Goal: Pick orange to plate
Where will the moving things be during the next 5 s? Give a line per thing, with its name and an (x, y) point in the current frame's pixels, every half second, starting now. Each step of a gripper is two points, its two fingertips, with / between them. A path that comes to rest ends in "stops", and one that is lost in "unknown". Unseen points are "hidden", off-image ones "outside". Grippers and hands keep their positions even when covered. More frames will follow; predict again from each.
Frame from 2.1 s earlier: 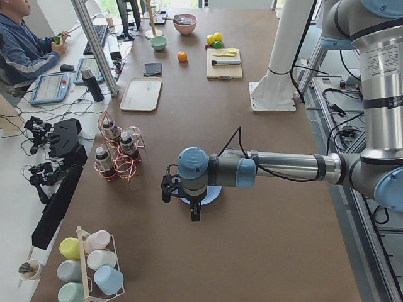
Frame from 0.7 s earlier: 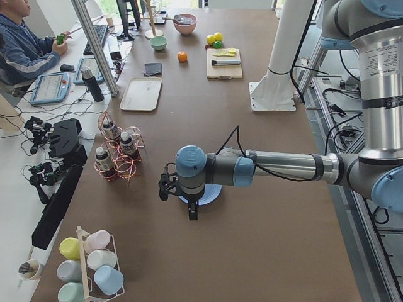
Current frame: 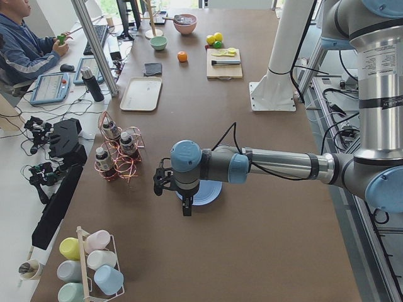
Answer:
blue plate: (199, 184) (199, 184) (199, 184) (199, 184) (199, 184) (199, 183) (199, 183) (194, 160) (188, 134) (187, 114) (192, 103)
robot's left gripper: (188, 212)/(189, 189) (179, 205)/(184, 183) (169, 197)/(178, 176) (167, 203)/(175, 182) (171, 211)/(177, 192) (178, 212)/(185, 195) (185, 209)/(190, 196) (190, 203)/(190, 201) (183, 173)/(183, 172) (183, 124)/(183, 123) (188, 105)/(188, 104)
robot's right gripper: (205, 7)/(205, 1) (205, 7)/(204, 1) (201, 7)/(200, 2) (195, 14)/(195, 10) (193, 29)/(193, 25) stops

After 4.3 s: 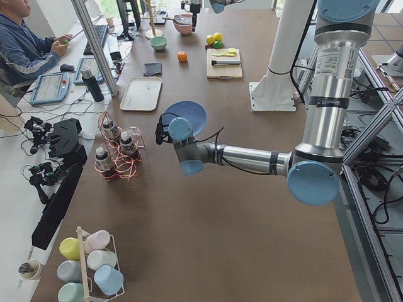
blue plate: (185, 119) (190, 107) (195, 96) (197, 91) stops
robot's left gripper: (182, 140)/(182, 139) (185, 111)/(185, 110) (196, 101)/(196, 100) (199, 106)/(199, 106) (195, 107)/(194, 103) (176, 125)/(177, 110) (162, 174)/(170, 156) (161, 220)/(173, 200) (163, 225)/(175, 205) stops
robot's right gripper: (192, 32)/(192, 27) (192, 32)/(192, 27) (192, 32)/(192, 27) (191, 32)/(191, 27) (188, 33)/(188, 28) (184, 36)/(184, 30) (182, 45)/(183, 38) (180, 53)/(181, 46) (181, 57)/(182, 50) (180, 60)/(181, 53) (181, 62)/(181, 55)

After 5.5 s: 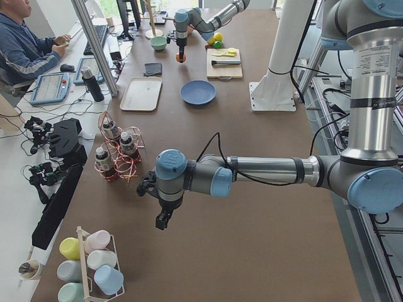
orange: (181, 57) (184, 71) (190, 79) (195, 86) (198, 91) stops
robot's left gripper: (164, 226)/(176, 206) (165, 226)/(177, 206) (168, 228)/(180, 207) (170, 229)/(182, 208) (172, 229)/(183, 208) (178, 228)/(187, 206) (181, 225)/(189, 203) (182, 225)/(190, 203) (181, 225)/(190, 203) (183, 228)/(190, 206) (183, 229)/(190, 206)
robot's right gripper: (180, 63)/(180, 57) (181, 76)/(184, 70) (195, 92)/(198, 85) (198, 97)/(201, 90) (194, 95)/(198, 87) (180, 76)/(185, 69) (179, 44)/(179, 37) (191, 18)/(190, 12) (202, 5)/outside (205, 4)/outside (205, 4)/outside

